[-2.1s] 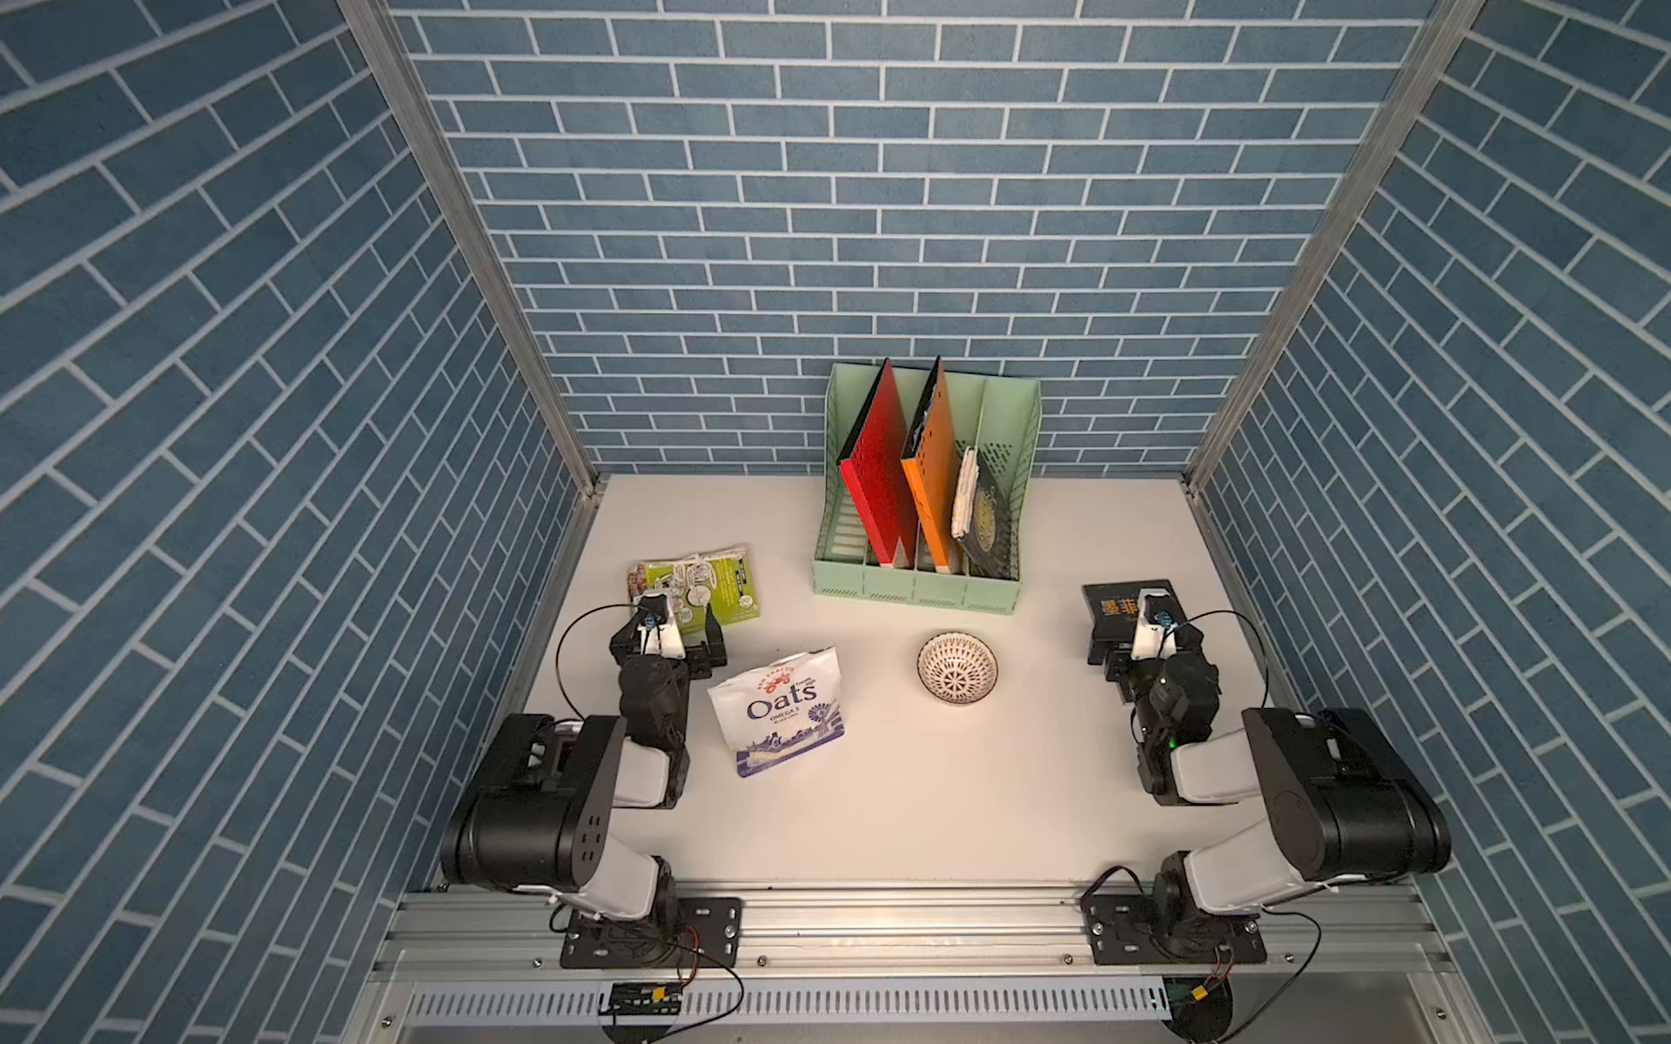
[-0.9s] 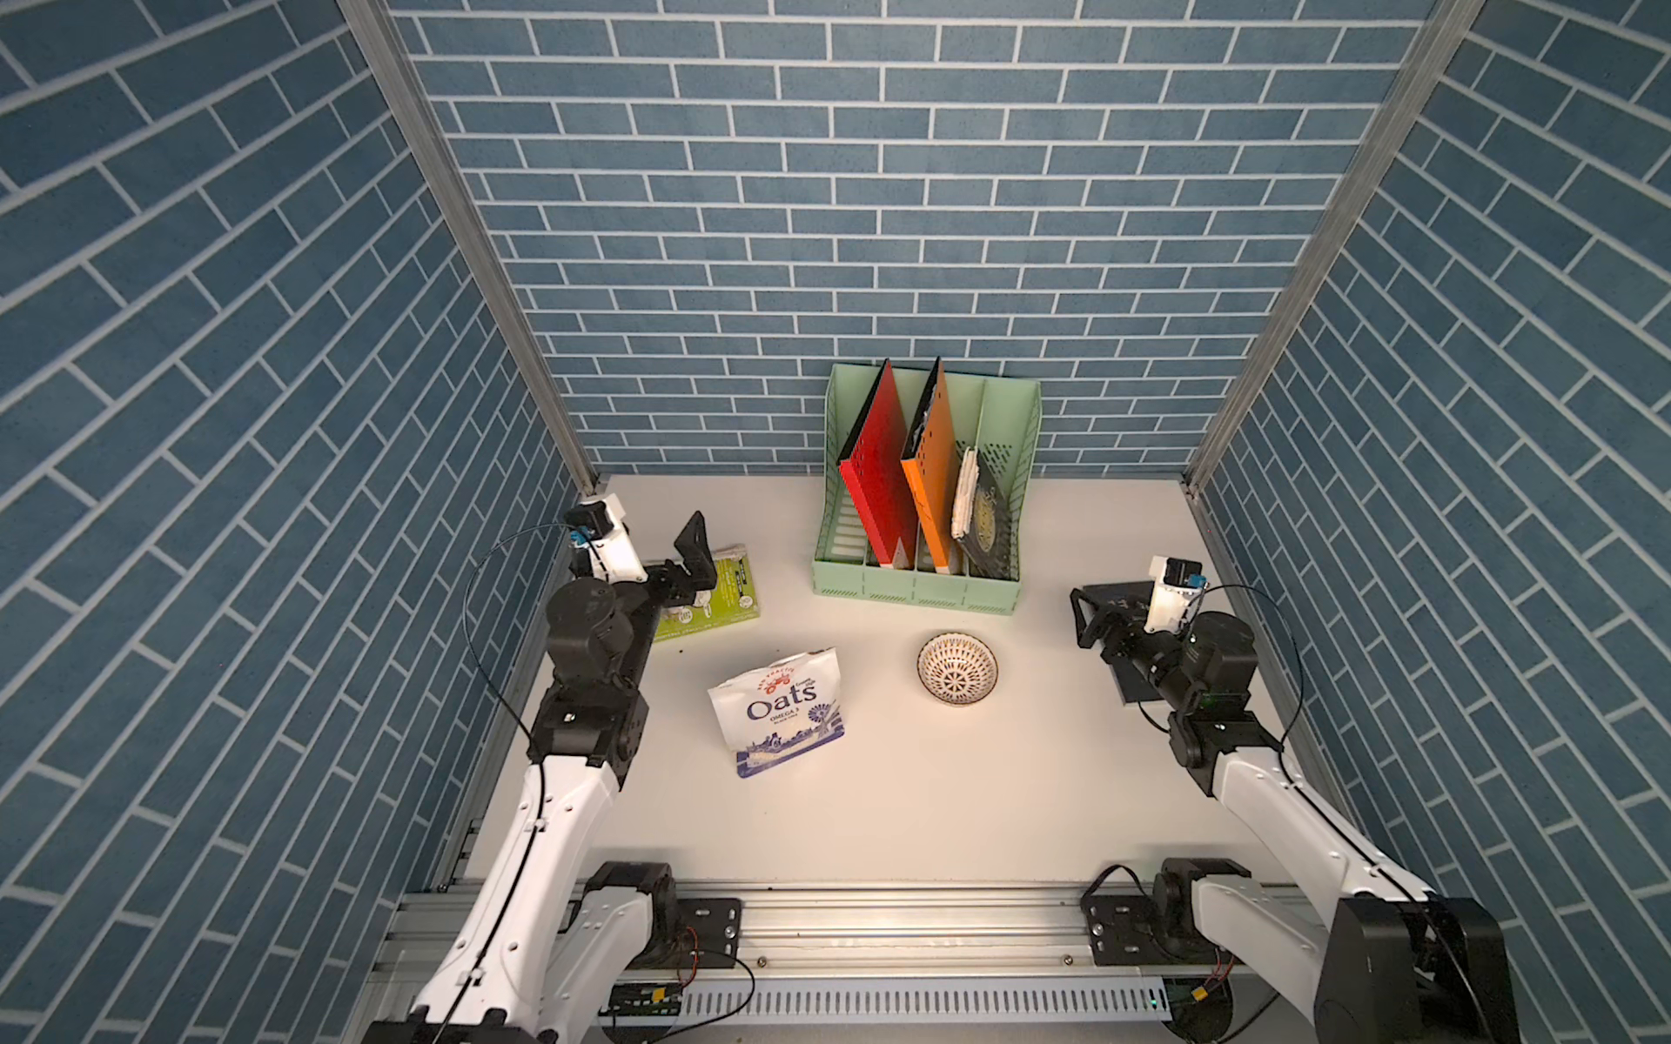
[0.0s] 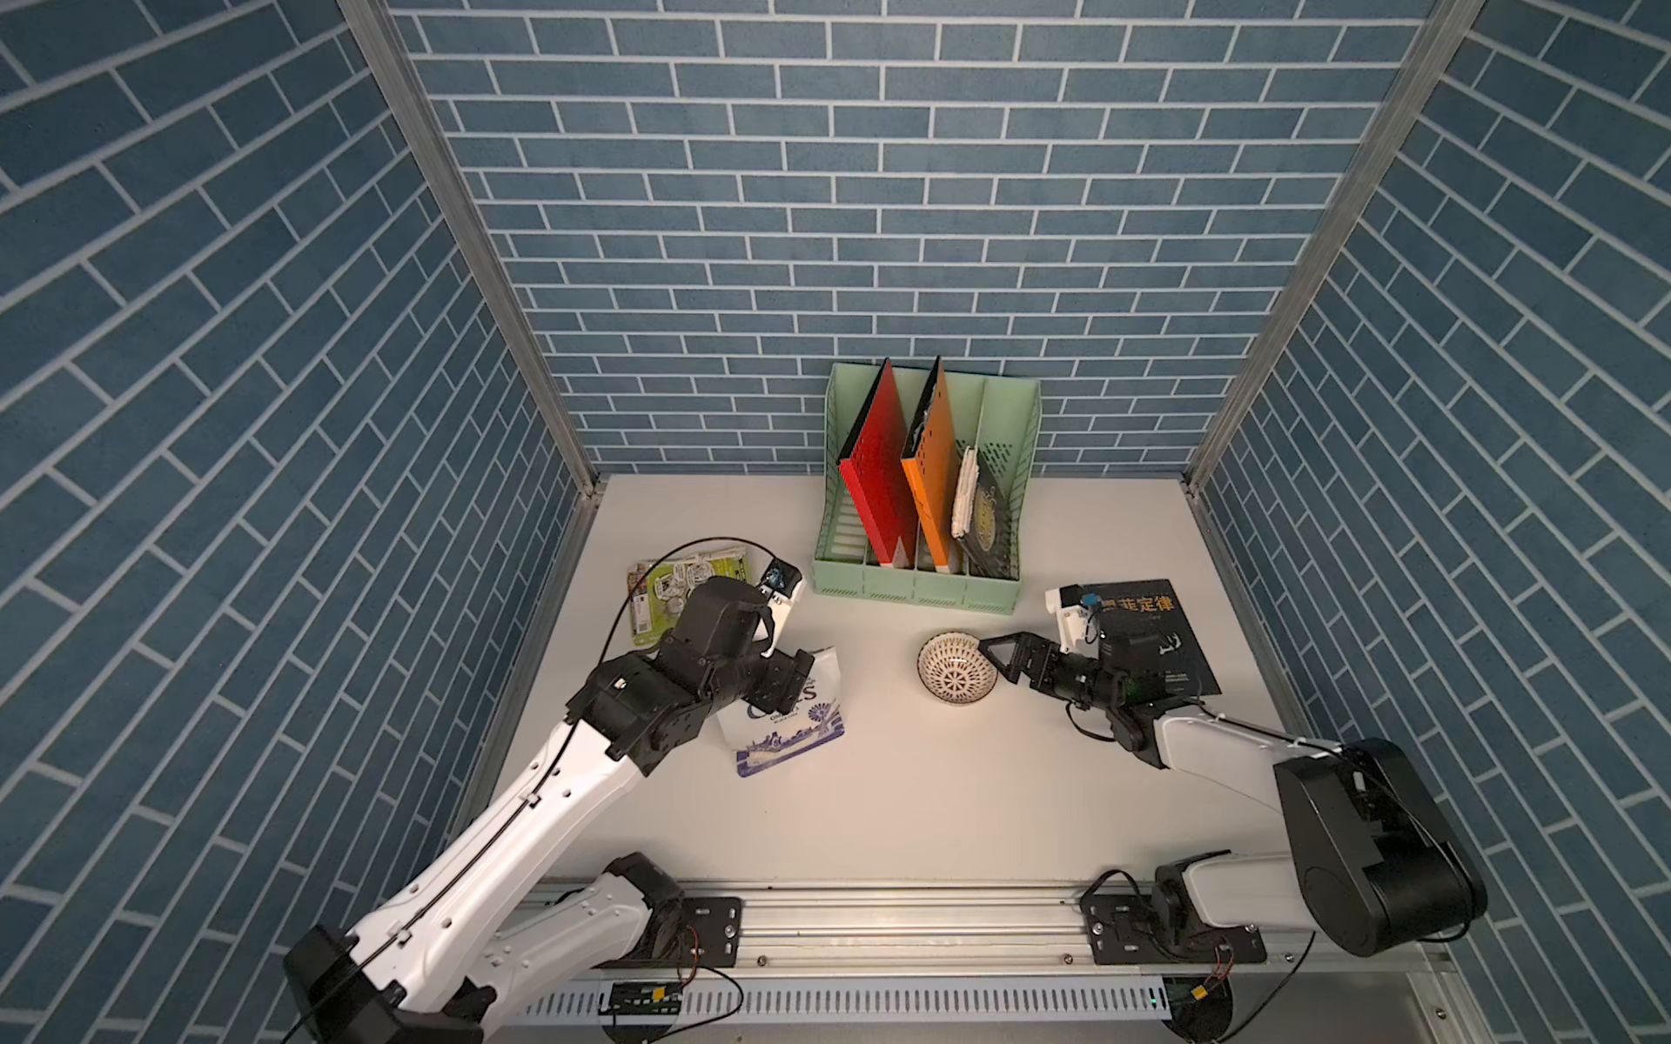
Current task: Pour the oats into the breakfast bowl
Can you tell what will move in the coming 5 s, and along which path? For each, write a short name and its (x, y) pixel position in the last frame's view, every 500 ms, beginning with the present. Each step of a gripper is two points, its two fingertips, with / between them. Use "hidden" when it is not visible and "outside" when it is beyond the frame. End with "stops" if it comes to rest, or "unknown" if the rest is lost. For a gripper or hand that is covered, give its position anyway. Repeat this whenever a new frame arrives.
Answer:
white and purple oats bag: (778, 710) (781, 707) (786, 714) (820, 747) (863, 718) (904, 687) stops
patterned breakfast bowl: (958, 666) (945, 666) (913, 674) (893, 679) (895, 648) (895, 616) stops
robot's left gripper: (757, 631)/(810, 661) (783, 653)/(800, 665) (794, 660)/(796, 662) (826, 697)/(828, 698) (868, 668)/(870, 669) (914, 635)/(917, 636) (907, 612)/(943, 619) (858, 662)/(887, 668) (875, 660)/(904, 666) stops
robot's right gripper: (979, 646)/(1012, 659) (937, 654)/(970, 666) (876, 637)/(905, 649) (916, 607)/(950, 622) (941, 599)/(980, 613) (958, 609)/(1002, 620) (969, 597)/(1012, 602) (910, 623)/(942, 628) (907, 638)/(931, 642) stops

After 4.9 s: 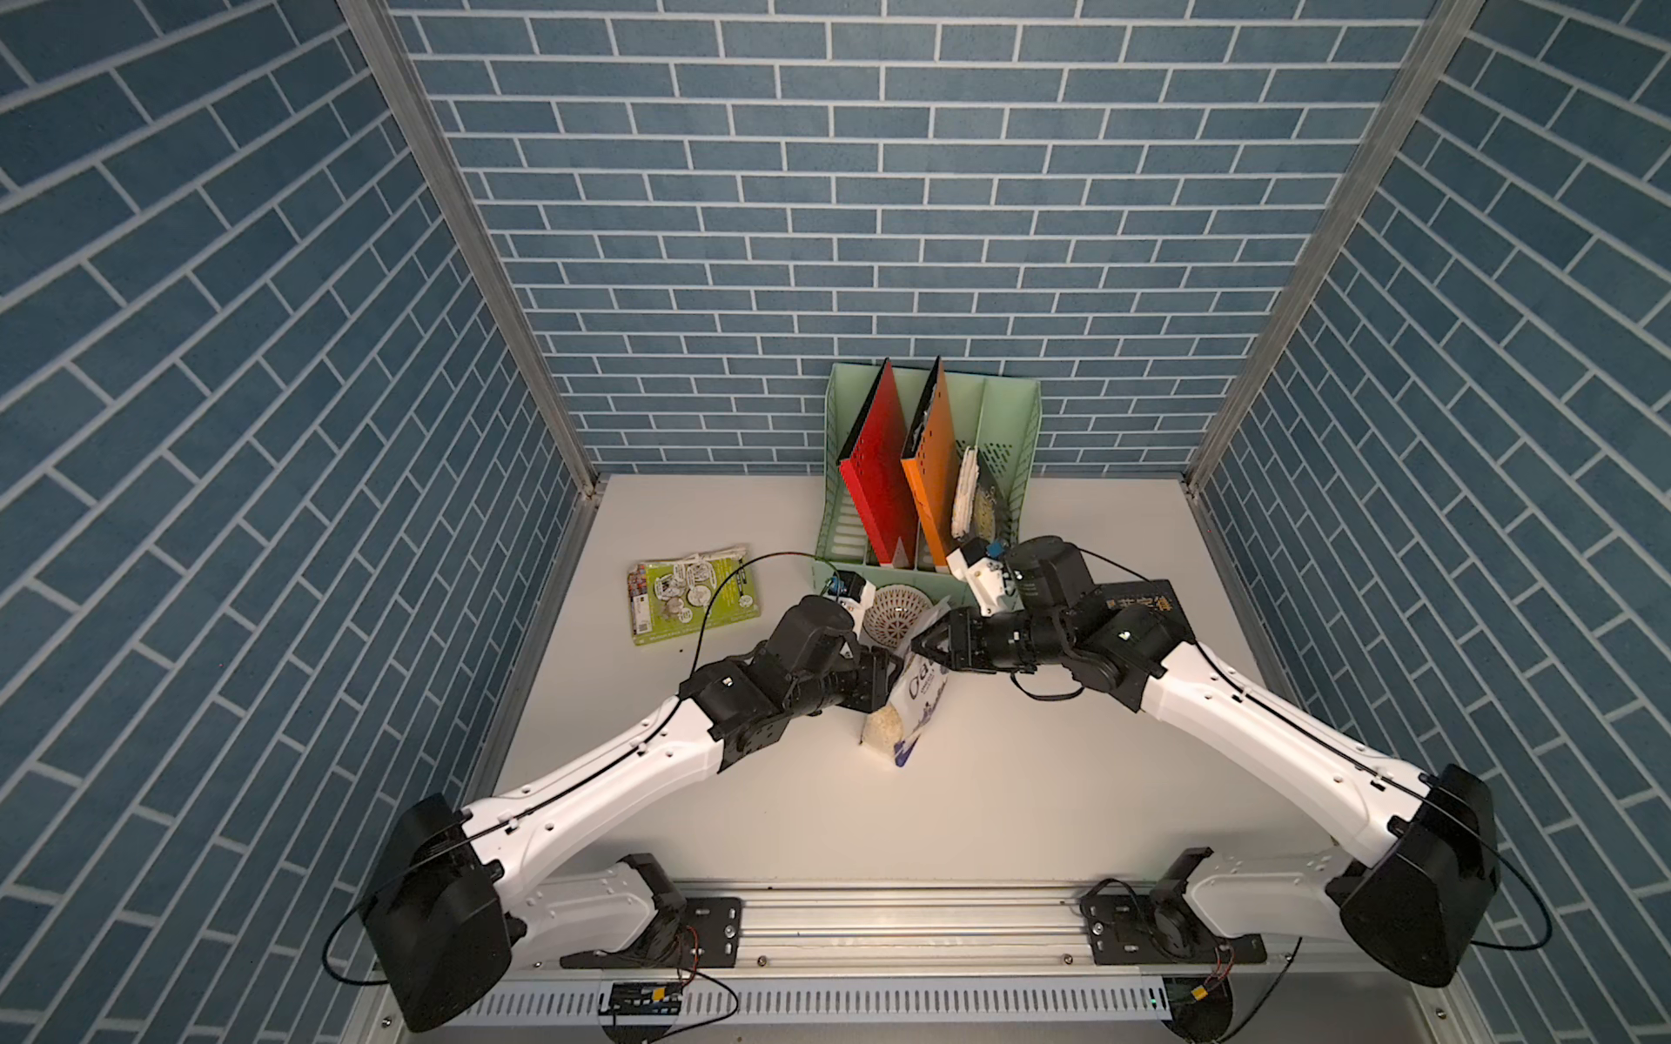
robot's left gripper: (871, 658)/(902, 664) (871, 658)/(902, 665) (863, 634)/(906, 641) (892, 624)/(933, 633) (895, 627)/(896, 627) (885, 633)/(886, 633) (882, 631)/(884, 631) (877, 638)/(878, 638) (841, 618)/(881, 621) (784, 621)/(828, 617) (783, 618)/(827, 614)
robot's right gripper: (911, 646)/(924, 648) (912, 653)/(921, 654) (926, 672)/(927, 672) (926, 668)/(927, 668) (956, 640)/(958, 640) (921, 623)/(949, 618) (927, 633)/(929, 633) (944, 623)/(945, 622) (943, 627)/(996, 601) (946, 752)/(987, 719) (926, 728)/(968, 701)

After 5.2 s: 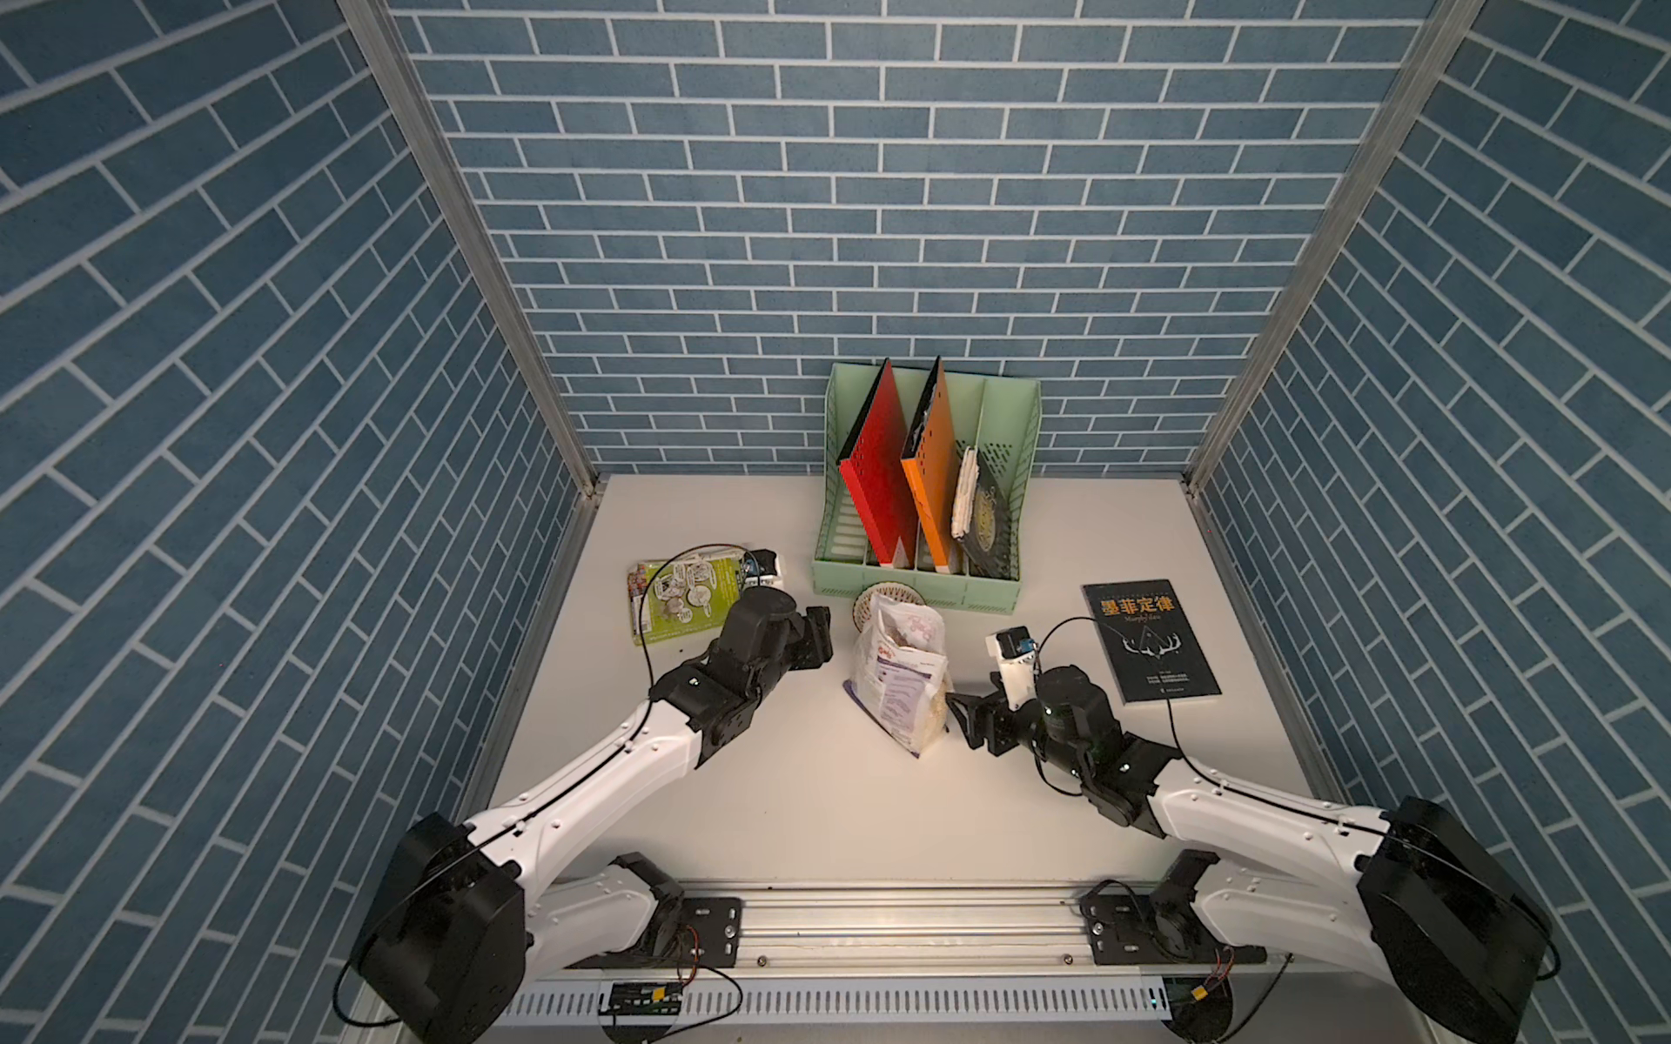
white and purple oats bag: (901, 676) (906, 668) (906, 668) (906, 667) (906, 666) (904, 666) (957, 627) (1005, 606) (1011, 605) (1001, 611) (975, 650)
patterned breakfast bowl: (890, 613) (890, 613) (890, 613) (890, 613) (890, 613) (890, 613) (890, 613) (890, 613) (889, 616) (880, 629) (865, 678)
robot's left gripper: (783, 616)/(827, 612) (791, 619)/(837, 615) (799, 653)/(841, 650) (808, 660)/(847, 656) (811, 664)/(850, 662) (808, 659)/(847, 655) (766, 621)/(815, 614) (825, 603)/(867, 601) (853, 610)/(867, 610) (847, 624)/(852, 624) (818, 683)/(823, 683)
robot's right gripper: (948, 697)/(991, 677) (965, 691)/(1013, 661) (945, 730)/(984, 680) (931, 717)/(967, 664) (910, 711)/(938, 662) (917, 690)/(924, 677) (956, 669)/(961, 660) (1019, 628)/(1026, 620) (1030, 628)/(1038, 620) (1024, 631)/(1030, 622) (1000, 663)/(1003, 652)

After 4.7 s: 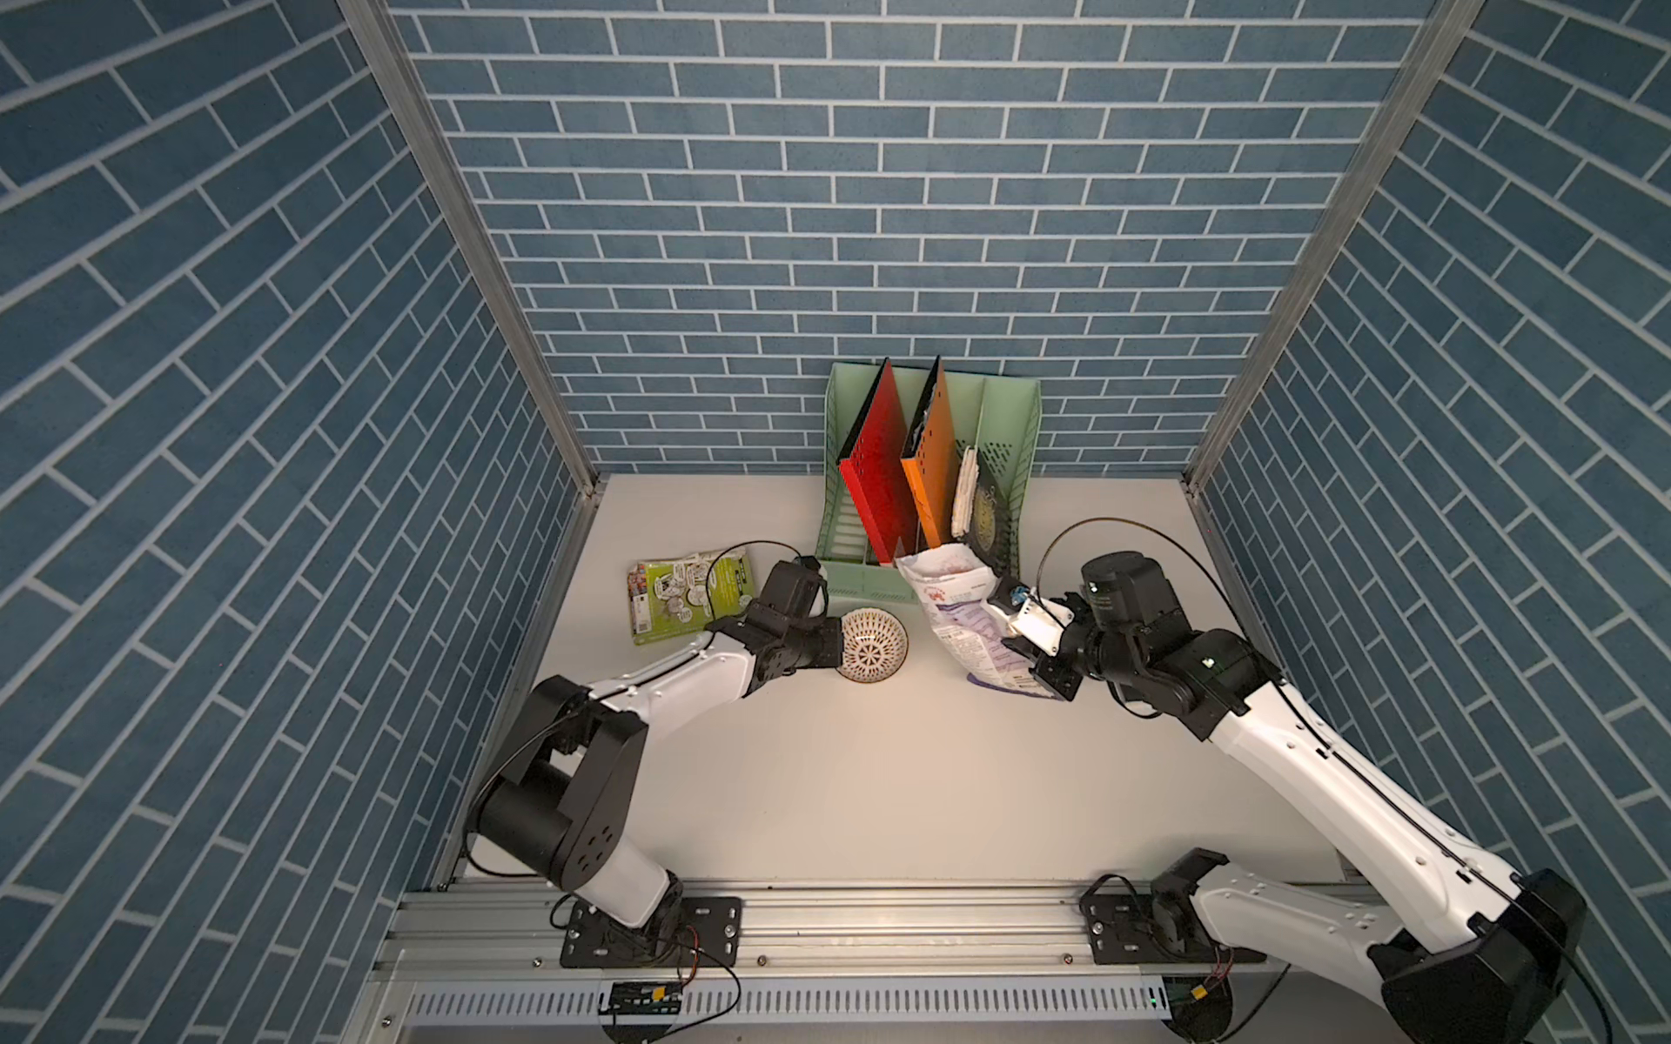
white and purple oats bag: (984, 624) (969, 668) (986, 685) (993, 689) (984, 676) (982, 664) (982, 652) (976, 646) stops
patterned breakfast bowl: (869, 645) (862, 699) (875, 699) stops
robot's left gripper: (834, 641)/(838, 641) (824, 697)/(829, 697) (842, 698)/(852, 698) (817, 676)/(844, 675) (802, 680)/(833, 679) (800, 681)/(833, 680) (790, 680)/(835, 680) (755, 666)/(818, 657) stops
robot's right gripper: (1006, 641)/(1012, 630) (997, 678)/(999, 667) (1004, 695)/(1004, 683) (1011, 699)/(1010, 687) (999, 682)/(995, 670) (991, 671)/(985, 660) (986, 668)/(979, 658) (975, 662)/(968, 653) (971, 665)/(963, 657) stops

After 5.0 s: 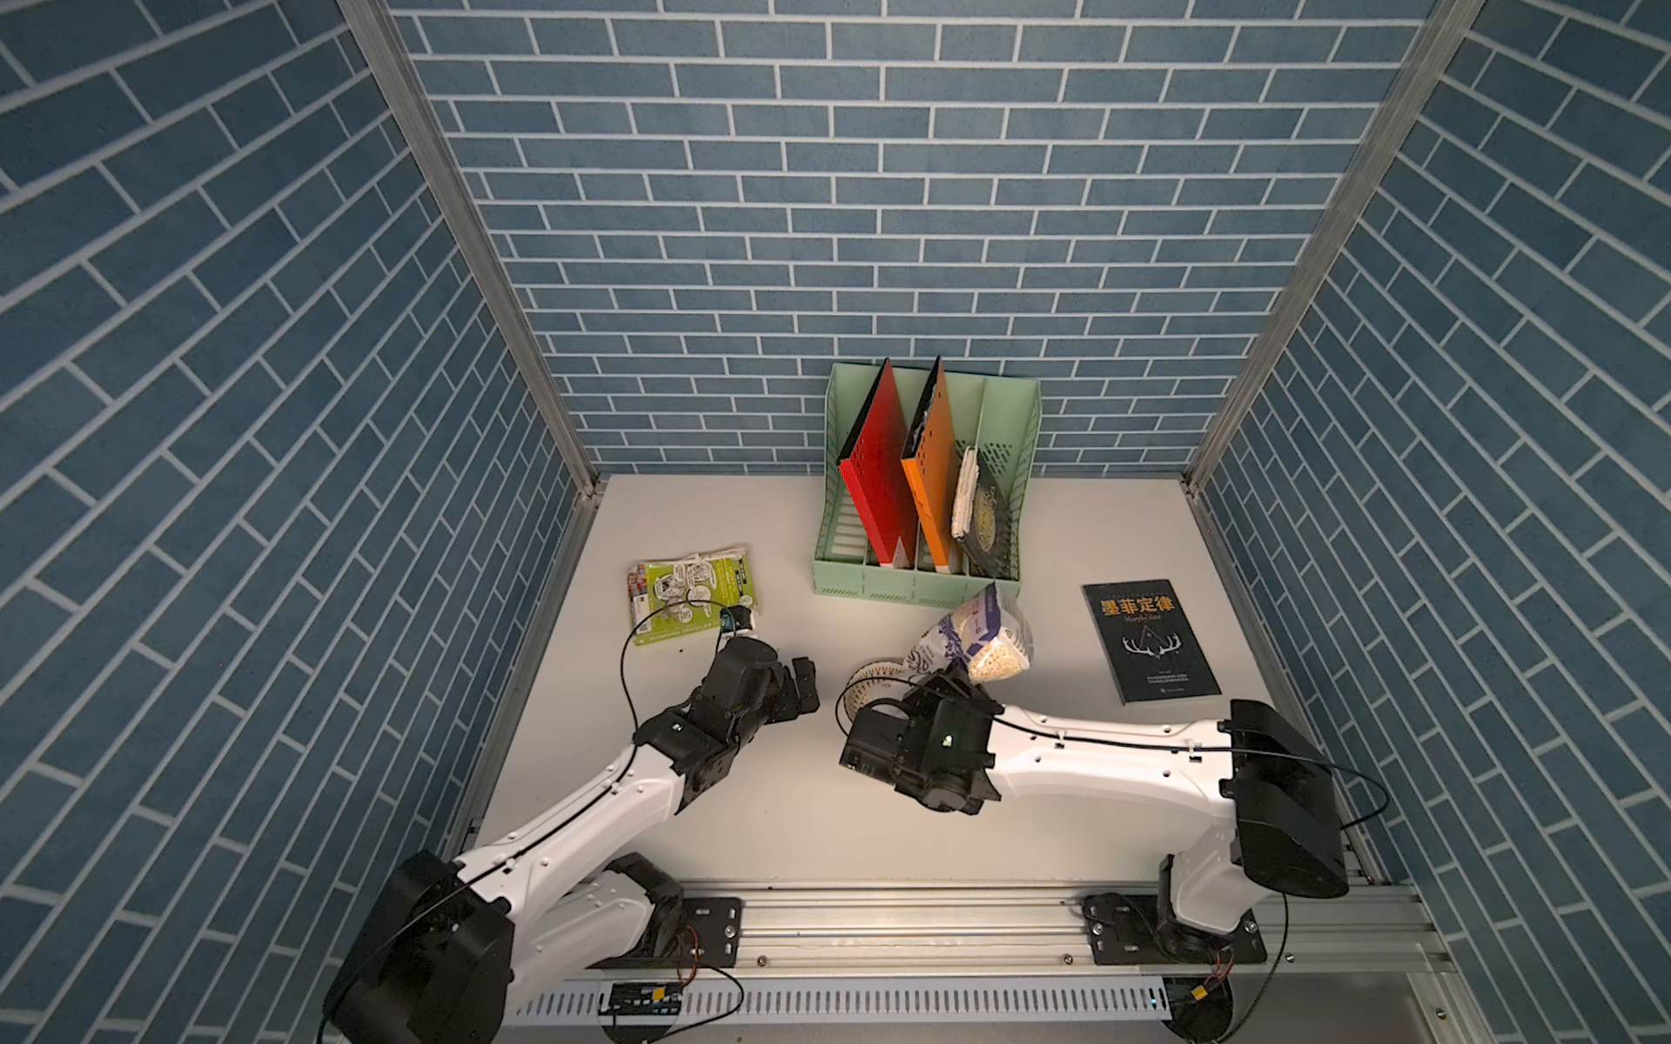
white and purple oats bag: (966, 642) (968, 642) (973, 642) (977, 639) (977, 636) (978, 637) (979, 636) (984, 632) (995, 629) stops
patterned breakfast bowl: (880, 694) (880, 694) (885, 690) (890, 686) (890, 686) (895, 683) (898, 680) stops
robot's right gripper: (965, 669)/(956, 661) (965, 669)/(957, 661) (975, 671)/(967, 663) (974, 669)/(965, 662) (974, 661)/(966, 654) (978, 652)/(970, 645) (979, 662)/(970, 655) (985, 652)/(977, 644) (993, 653)/(985, 646) stops

